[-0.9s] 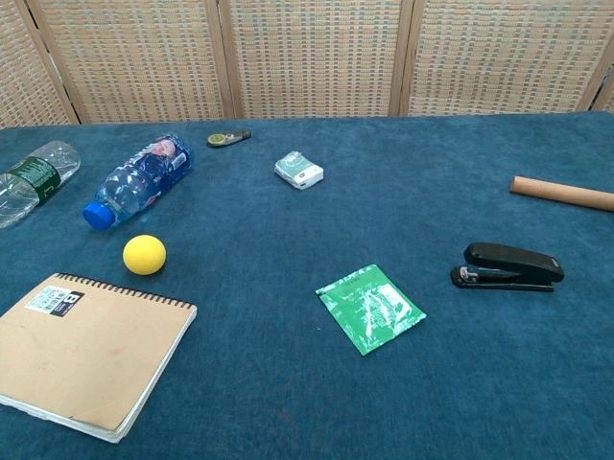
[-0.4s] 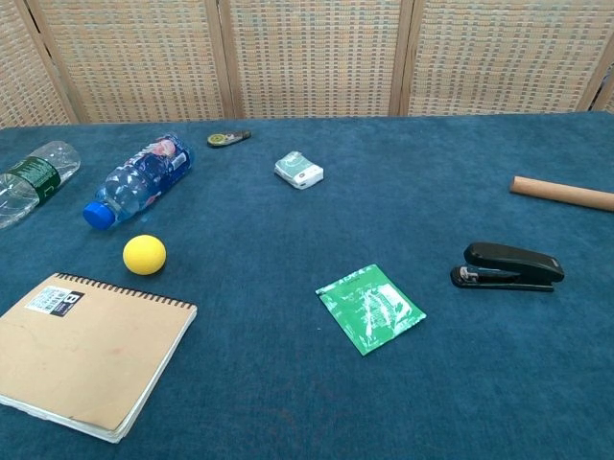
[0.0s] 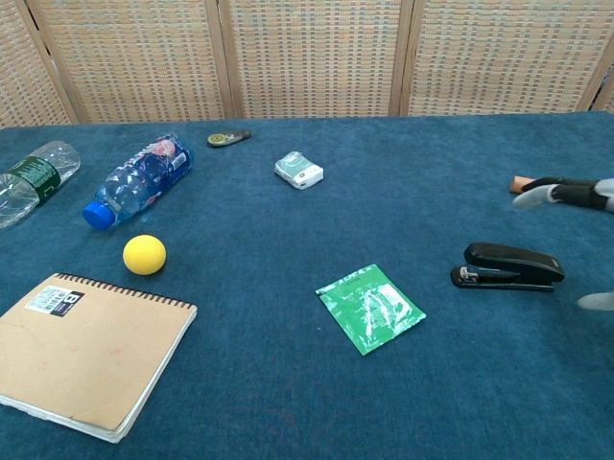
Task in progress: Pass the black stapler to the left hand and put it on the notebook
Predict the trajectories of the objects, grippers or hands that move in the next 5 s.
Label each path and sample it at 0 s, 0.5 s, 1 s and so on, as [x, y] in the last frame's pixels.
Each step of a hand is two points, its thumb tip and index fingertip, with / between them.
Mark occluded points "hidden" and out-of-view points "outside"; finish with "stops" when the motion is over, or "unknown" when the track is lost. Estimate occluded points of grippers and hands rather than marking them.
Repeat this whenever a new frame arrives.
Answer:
black stapler: [508, 266] [508, 266] [494, 258] [418, 217] [316, 225] [300, 244] [290, 255] stops
right robot hand: [580, 303]/[515, 202] [519, 295]/[467, 218] [502, 276]/[486, 234] [426, 235]/[410, 190] [327, 234]/[302, 192] [324, 220]/[282, 157] [425, 189]/[384, 100] outside outside outside outside
left robot hand: outside outside outside outside outside outside outside [63, 209]/[125, 85] [224, 243]/[278, 145] [292, 274]/[323, 219] [311, 278]/[320, 246]

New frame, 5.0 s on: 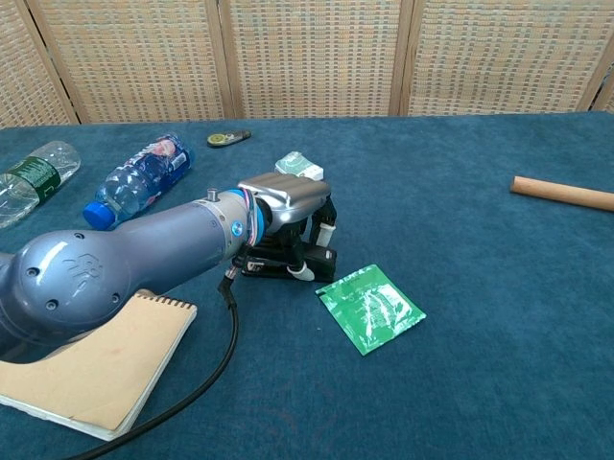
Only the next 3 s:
black stapler: [289, 259] [294, 236] [224, 182] [117, 250] [55, 307] [57, 333] [58, 337]
left robot hand: [311, 278]/[320, 246] [315, 255]/[320, 223] [243, 202]/[253, 169] [134, 272]/[149, 238] [68, 330]/[85, 296] [13, 301]/[111, 224] outside

